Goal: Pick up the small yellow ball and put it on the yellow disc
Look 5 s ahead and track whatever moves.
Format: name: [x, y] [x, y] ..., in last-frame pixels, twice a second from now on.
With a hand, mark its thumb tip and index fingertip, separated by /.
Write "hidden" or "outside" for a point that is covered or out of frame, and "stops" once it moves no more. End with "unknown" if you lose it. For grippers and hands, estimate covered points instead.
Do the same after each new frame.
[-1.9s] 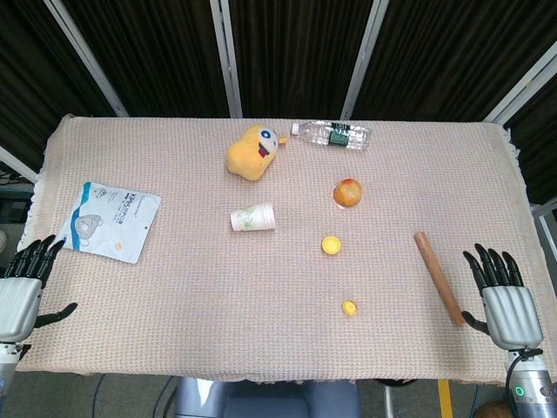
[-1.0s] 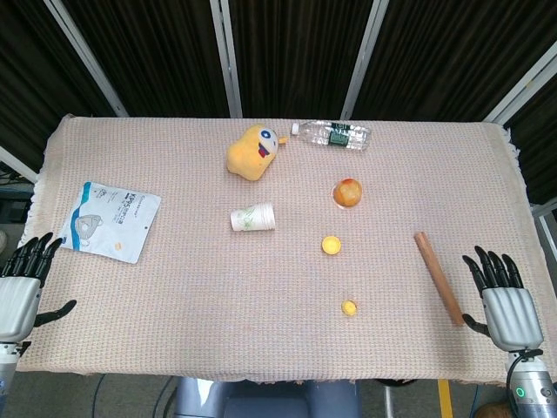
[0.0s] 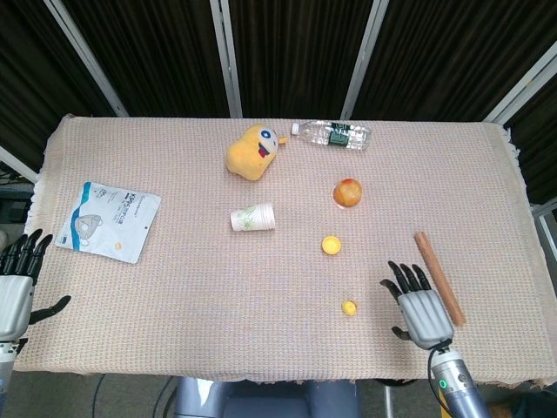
small yellow ball: [349, 307] [349, 307] [349, 307] [349, 307] [349, 307] [350, 308] [350, 309] [350, 309] [354, 302] [356, 284] [350, 268]
left robot hand: [70, 297]/[52, 235] [71, 297]/[55, 235] [71, 297]/[54, 235] [71, 297]/[54, 235] [72, 298]/[56, 236] [73, 299]/[58, 237] [73, 300]/[59, 237] [74, 300]/[59, 238] [74, 300]/[59, 238] [75, 300]/[61, 238] [78, 301]/[65, 238]
right robot hand: [393, 328]/[380, 282] [361, 323]/[353, 284] [349, 320]/[345, 286] [345, 322]/[340, 290] [346, 322]/[343, 297] [348, 320]/[345, 299] [350, 318]/[347, 300] [351, 318]/[348, 300] [355, 311]/[352, 294] [358, 293]/[354, 276] [353, 278]/[348, 261]

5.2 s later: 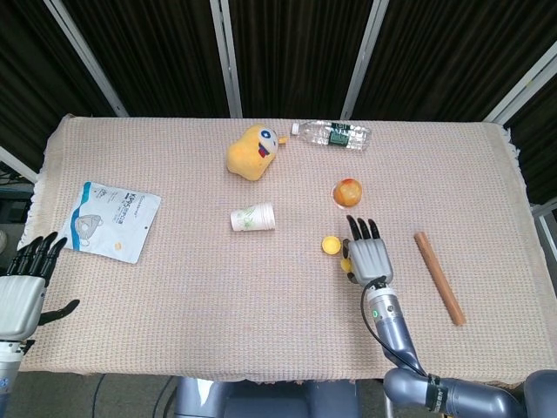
small yellow ball: [347, 264] [342, 258] [338, 252] [335, 250] [334, 248] [331, 248] [327, 247] [326, 244] stops
left robot hand: [79, 301]/[67, 238] [83, 301]/[71, 239] [86, 303]/[76, 241] [89, 304]/[82, 241] [92, 305]/[85, 242] [91, 304]/[84, 241] [92, 304]/[85, 241] [93, 304]/[86, 240] [93, 304]/[87, 240] [91, 304]/[85, 240] [85, 306]/[81, 243]
right robot hand: [350, 273]/[346, 257] [344, 267]/[339, 250] [340, 262]/[335, 244] [337, 258]/[331, 242] [336, 257]/[330, 240] [333, 257]/[328, 241] [330, 257]/[324, 240] [328, 255]/[322, 236] [326, 253]/[319, 231] [336, 258]/[319, 208] [418, 266]/[404, 206]

